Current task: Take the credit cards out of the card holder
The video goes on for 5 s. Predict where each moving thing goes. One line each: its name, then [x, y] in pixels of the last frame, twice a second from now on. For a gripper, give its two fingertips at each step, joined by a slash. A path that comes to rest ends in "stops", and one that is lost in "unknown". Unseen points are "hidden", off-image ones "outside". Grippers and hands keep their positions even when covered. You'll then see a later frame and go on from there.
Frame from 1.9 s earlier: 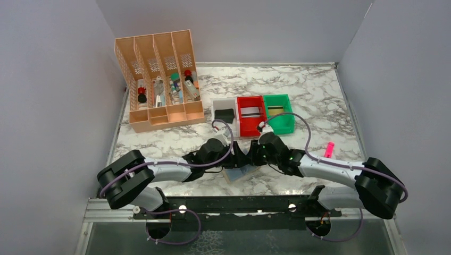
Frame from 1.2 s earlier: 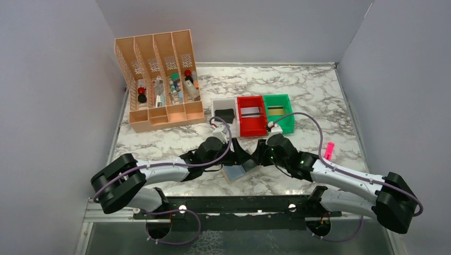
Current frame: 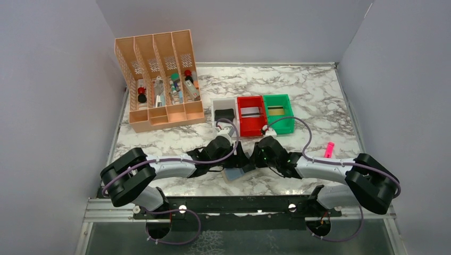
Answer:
blue card holder: [240, 169] [234, 169] [233, 169] [233, 169] stops
black credit card: [248, 166] [243, 168] [242, 168] [242, 168] [241, 169] [240, 169] [239, 169] stops
robot's left gripper: [237, 161]/[249, 161] [235, 164]/[242, 164] [236, 166]/[238, 166] [237, 167]/[238, 167] [236, 167]/[240, 167] [237, 167]/[237, 167] [236, 166]/[236, 166] [233, 165]/[233, 165] [230, 165]/[231, 165] stops
robot's right gripper: [249, 160]/[252, 160] [249, 167]/[250, 167] [248, 168]/[249, 168] [247, 168]/[248, 169] [247, 169]/[248, 169] [246, 171]/[246, 171] [246, 170]/[246, 170] [245, 169]/[245, 169] [245, 169]/[245, 169] [242, 166]/[243, 166] [238, 169]/[241, 169]

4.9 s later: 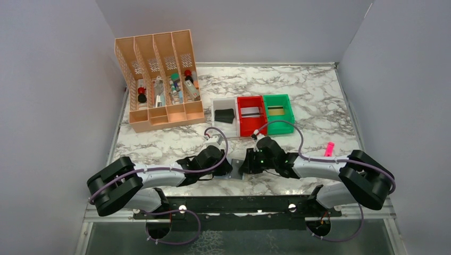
black credit card: [237, 169] [233, 168] [232, 168] [232, 168] [231, 168] [229, 166] [226, 164] [223, 161] [221, 160] [222, 159] [225, 158]
robot's left gripper: [230, 167]/[232, 167] [228, 168]/[231, 168] [225, 168]/[227, 168] [226, 168]/[227, 168] [227, 167]/[227, 167] [226, 167]/[226, 167] [223, 165]/[223, 165] [220, 160]/[220, 160] [216, 160]/[216, 160] [217, 160]/[217, 160] [223, 159]/[223, 159]
robot's right gripper: [240, 170]/[243, 170] [238, 168]/[239, 168] [237, 168]/[238, 168] [237, 168]/[238, 168] [237, 168]/[238, 168] [237, 168]/[238, 168] [239, 167]/[239, 167] [240, 166]/[243, 166] [233, 171]/[237, 170] [231, 163]/[239, 161] [233, 158]/[239, 156]

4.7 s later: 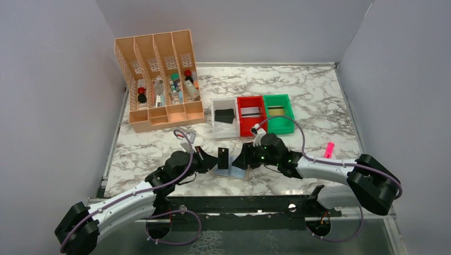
black credit card: [223, 158] [227, 158] [231, 157] [233, 157] [235, 156] hidden hidden hidden hidden hidden hidden
robot's left gripper: [219, 159]/[219, 159] [226, 159]/[226, 159] [228, 157]/[228, 157] [228, 157]/[228, 157] [221, 158]/[230, 159] [193, 148]/[211, 143] [180, 150]/[197, 144] stops
robot's right gripper: [233, 163]/[241, 161] [233, 156]/[238, 154] [234, 161]/[235, 160] [235, 158]/[235, 158] [237, 157]/[237, 157] [238, 126]/[238, 126] [222, 114]/[222, 114] [222, 109]/[222, 109] [226, 111]/[226, 111] [226, 116]/[227, 112] [221, 111]/[226, 105]

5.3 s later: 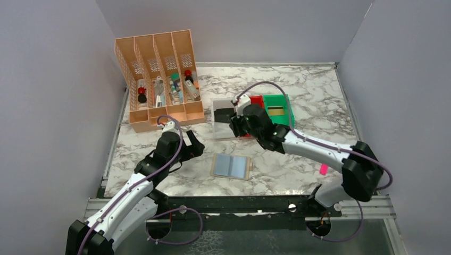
robot's left gripper: [186, 150]/[203, 145] [184, 148]/[200, 142] [182, 149]/[199, 143] [182, 150]/[199, 143] [182, 150]/[199, 144] [185, 151]/[202, 145] [185, 151]/[201, 145] [185, 150]/[201, 145] [185, 150]/[201, 145] [185, 151]/[201, 145] [200, 158]/[212, 155]
robot's right gripper: [229, 126]/[237, 121] [225, 166]/[234, 162] [217, 168]/[229, 163] [217, 167]/[229, 163] [225, 166]/[228, 165] [227, 172]/[231, 168] [219, 172]/[228, 166] [218, 177]/[228, 169] [217, 175]/[227, 168] [224, 169]/[225, 168] [226, 171]/[226, 171]

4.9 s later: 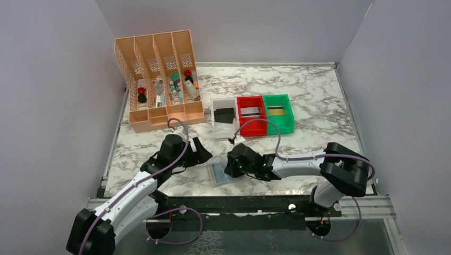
robot's left gripper: [199, 158]/[211, 155] [211, 161]/[220, 160] [217, 166]/[227, 165] [219, 166]/[228, 164] [221, 169]/[230, 168] [225, 170]/[234, 168] [227, 170]/[236, 168] [227, 170]/[237, 168] [235, 165]/[246, 164] [242, 166]/[254, 165] [225, 156]/[240, 155]
robot's right gripper: [225, 171]/[226, 171] [229, 171]/[229, 171] [231, 170]/[231, 170] [231, 170]/[231, 170] [231, 170]/[231, 170] [232, 170]/[232, 170] [232, 170]/[234, 171] [236, 168]/[240, 169] [248, 167]/[252, 167] [255, 166]/[259, 167] [243, 169]/[247, 168]

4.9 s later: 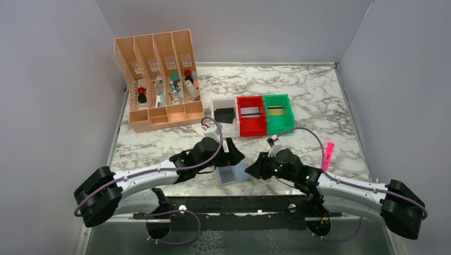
robot's left gripper: [229, 156]/[243, 155] [196, 156]/[211, 150] [192, 157]/[206, 150] [192, 158]/[206, 151] [196, 160]/[210, 154] [199, 160]/[213, 155] [199, 159]/[213, 154] [200, 160]/[214, 156] [212, 160]/[224, 158] [220, 163]/[229, 160] [229, 164]/[238, 161]
robot's right gripper: [246, 170]/[250, 169] [227, 176]/[233, 172] [222, 178]/[229, 172] [223, 174]/[224, 173] [224, 174]/[224, 174] [221, 175]/[231, 170] [222, 173]/[225, 171] [225, 171]/[225, 171] [227, 166]/[227, 166] [228, 165]/[228, 165] [235, 166]/[238, 165]

